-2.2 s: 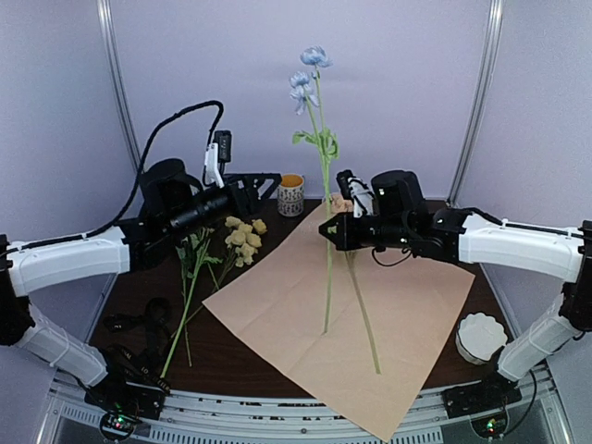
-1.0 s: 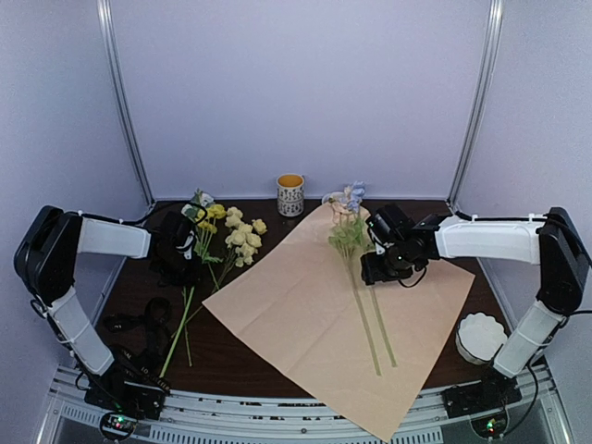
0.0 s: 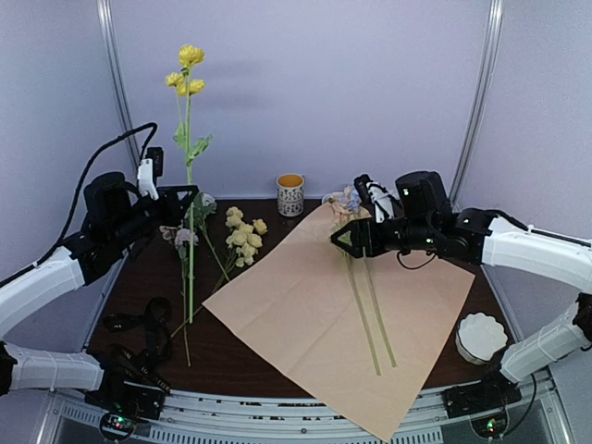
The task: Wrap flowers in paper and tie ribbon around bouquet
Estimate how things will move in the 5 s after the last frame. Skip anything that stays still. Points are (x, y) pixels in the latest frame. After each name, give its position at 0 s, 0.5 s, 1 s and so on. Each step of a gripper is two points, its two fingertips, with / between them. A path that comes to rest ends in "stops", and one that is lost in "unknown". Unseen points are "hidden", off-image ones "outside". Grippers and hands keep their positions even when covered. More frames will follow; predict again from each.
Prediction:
bright yellow flower stem: (189, 162) (276, 134) (297, 148) (329, 234) (326, 266) stops
pink peony stem: (184, 276) (184, 276) (184, 276) (184, 276) (184, 276) (187, 266) (145, 208) (179, 154) (231, 139) (252, 158) (299, 201)
robot's left gripper: (195, 190)/(196, 190) (284, 176)/(285, 176) (298, 182)/(302, 184) (198, 210)/(225, 204) (171, 273)/(196, 267) (193, 276)/(194, 276) (150, 226)/(152, 225) (196, 173)/(197, 174) (240, 176)/(240, 177) (239, 181)/(239, 182) (233, 181)/(249, 186)
robot's right gripper: (333, 239)/(352, 235) (271, 214)/(284, 207) (283, 214)/(284, 214) (338, 267)/(339, 266) (347, 271)/(363, 268) (353, 258)/(370, 256) (356, 246)/(374, 243) (306, 238)/(325, 227) (242, 242)/(265, 226) (232, 228)/(233, 227) (327, 234)/(328, 234)

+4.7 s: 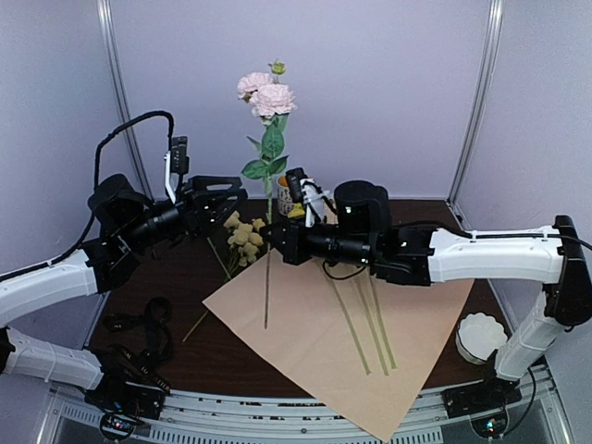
pink peony stem: (268, 168) (326, 229) (337, 269) (319, 280) stops
white rose stem: (208, 238) (208, 238) (208, 238) (208, 238) (207, 238) (201, 231) (195, 221) (198, 206) (250, 163) (282, 138) (343, 209)
robot's left gripper: (239, 180)/(245, 192) (224, 193)/(245, 194) (204, 201)/(227, 198) (207, 232)/(222, 228) (203, 256)/(216, 253) (207, 255)/(220, 252) (212, 255)/(214, 255) (183, 193)/(184, 192) (258, 185)/(259, 185) (294, 204)/(295, 205) (231, 213)/(260, 218)
robot's right gripper: (264, 229)/(265, 229) (366, 266)/(367, 266) (360, 281)/(378, 275) (369, 278)/(389, 271) (379, 277)/(399, 269) (388, 281)/(407, 273) (387, 281)/(407, 273) (388, 275)/(407, 268) (316, 246)/(329, 234) (277, 256)/(278, 255) (351, 271)/(352, 271)

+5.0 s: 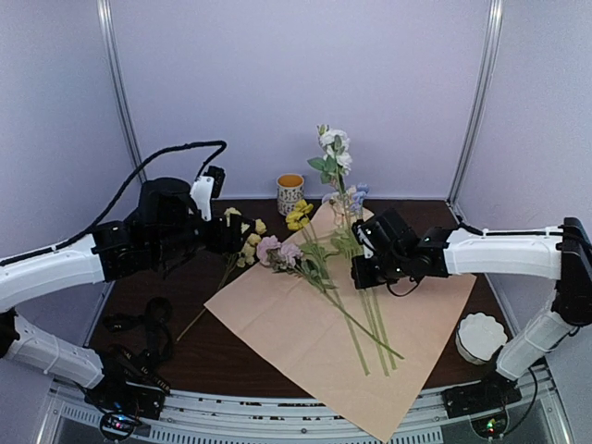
white rose stem: (348, 215) (336, 263) stops
pale yellow rose spray: (231, 262) (231, 262) (225, 262) (220, 262) (217, 195) (289, 174) (352, 191) (346, 252) (338, 258) (331, 262) (328, 263)
robot's left gripper: (226, 218)/(254, 223) (211, 274)/(232, 278) (223, 275)/(235, 278) (221, 272)/(221, 272) (198, 204)/(199, 204) (303, 207)/(304, 207) (302, 213)/(321, 214) (209, 296)/(242, 306) (218, 308)/(244, 319) (235, 308)/(235, 308) (219, 298)/(223, 300)
robot's right gripper: (353, 275)/(354, 275) (354, 286)/(378, 281) (366, 280)/(390, 277) (367, 281)/(391, 277) (345, 280)/(365, 272) (288, 260)/(304, 249) (334, 248)/(335, 247) (355, 293)/(370, 288) (376, 292)/(398, 286) (394, 324)/(417, 318) (401, 324)/(430, 318)

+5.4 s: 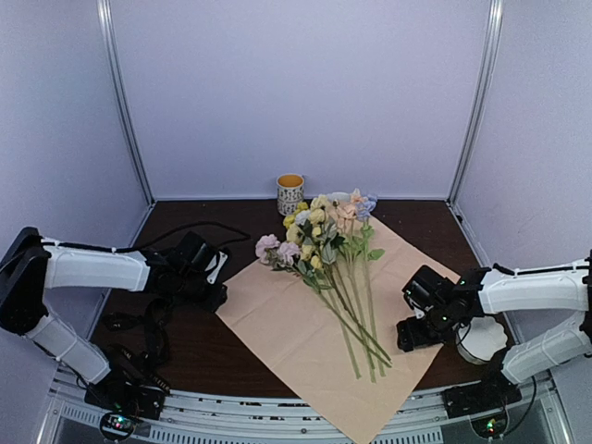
peach and green wrapping paper: (343, 314) (337, 314) (336, 313) (336, 311) (337, 310) (337, 309) (337, 308) (337, 304) (338, 298) stops
robot's left gripper: (213, 293)/(226, 300) (274, 353)/(266, 384) (283, 358)/(277, 373) (280, 364)/(280, 364) (280, 364)/(280, 364) (280, 363)/(280, 364) (281, 351)/(276, 372) (280, 307)/(284, 326) (275, 319)/(281, 337) (276, 332)/(279, 352) (283, 324)/(285, 347)
robot's right gripper: (398, 345)/(426, 339) (379, 343)/(405, 338) (379, 347)/(405, 341) (368, 345)/(386, 330) (357, 433)/(358, 391) (343, 404)/(343, 403) (345, 404)/(345, 403) (341, 362)/(341, 362) (346, 329)/(347, 328) (340, 328)/(340, 328) (339, 328)/(340, 328)

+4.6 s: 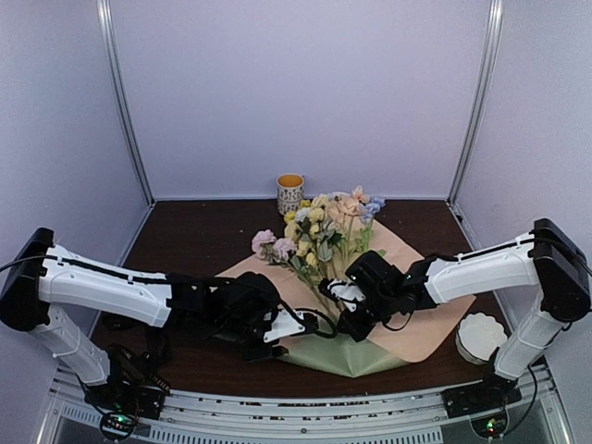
robot's left gripper: (283, 330)/(286, 352) (281, 313)/(284, 336) (287, 346)/(285, 367) (290, 347)/(288, 368) (290, 348)/(289, 367) (290, 348)/(289, 367) (290, 348)/(289, 367) (290, 348)/(289, 367) (297, 336)/(298, 354) (324, 356)/(316, 372) (312, 372)/(308, 378)
robot's right gripper: (339, 328)/(339, 328) (339, 328)/(339, 328) (338, 329)/(338, 329) (339, 316)/(353, 310) (359, 360)/(361, 360) (383, 368)/(383, 368) (407, 368)/(407, 367) (348, 362)/(348, 362) (346, 376)/(347, 376) stops

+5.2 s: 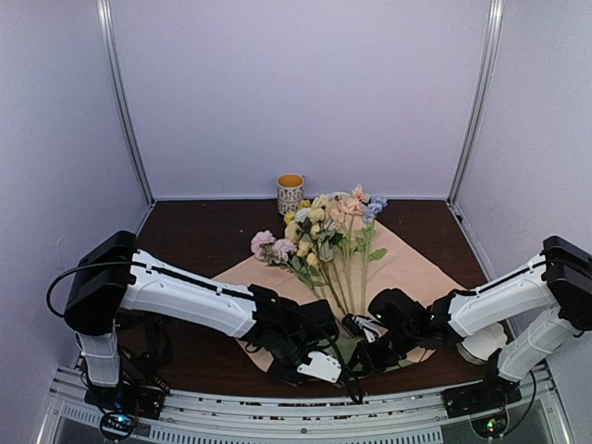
robot's right gripper: (346, 373)/(347, 373) (358, 372)/(358, 372) (393, 373)/(393, 372) (404, 351)/(405, 351) (387, 337)/(387, 337) (358, 336)/(358, 336) (378, 319)/(378, 319) (354, 374)/(354, 374) (383, 373)/(383, 373) (399, 361)/(399, 361) (324, 359)/(325, 359)

